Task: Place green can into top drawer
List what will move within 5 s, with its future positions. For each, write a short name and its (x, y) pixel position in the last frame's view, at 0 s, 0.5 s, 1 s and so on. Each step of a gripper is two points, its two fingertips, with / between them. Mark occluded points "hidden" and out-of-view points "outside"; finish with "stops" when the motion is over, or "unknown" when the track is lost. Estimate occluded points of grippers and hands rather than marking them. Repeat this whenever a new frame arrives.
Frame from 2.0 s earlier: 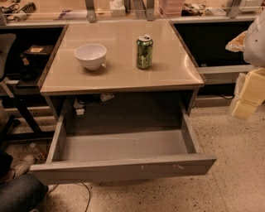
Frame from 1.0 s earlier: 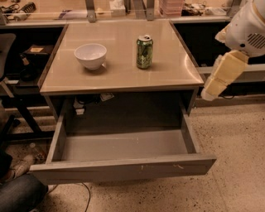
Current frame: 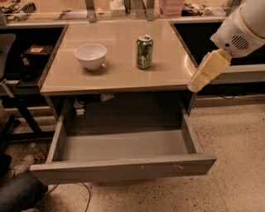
robot gripper: (192, 89)/(195, 77) (176, 80)/(180, 68) (167, 75)/(172, 64) (161, 71)/(166, 61) (154, 67)/(158, 58) (149, 64)/(153, 56) (148, 65)/(152, 57) (141, 64)/(145, 55) (136, 62)/(141, 52) (135, 60)/(139, 50) (136, 58)/(139, 51)

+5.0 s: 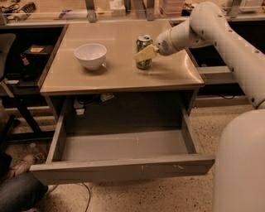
green can: (144, 52) (143, 53) (144, 54) (147, 55) (149, 55) (154, 65) (156, 72) (157, 79) (153, 97) (150, 110) (149, 112)
robot gripper: (136, 58)/(139, 51) (136, 58)/(138, 52) (137, 59)/(140, 52) (139, 60)/(141, 54) (141, 62)/(143, 55) (145, 71)/(147, 64) (146, 79)/(149, 71) (146, 86)/(149, 78) (143, 104)/(146, 95) (140, 116)/(143, 108) (140, 118)/(142, 109)

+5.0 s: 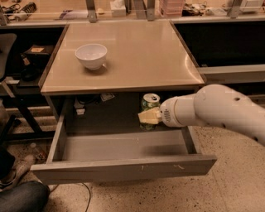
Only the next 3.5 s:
green can: (149, 112) (147, 117) (147, 120) (146, 122) (145, 123) stops
robot gripper: (140, 118)/(142, 109) (137, 122)/(140, 115) (136, 124)/(140, 117) (136, 125)/(139, 119) (135, 126)/(139, 120) stops

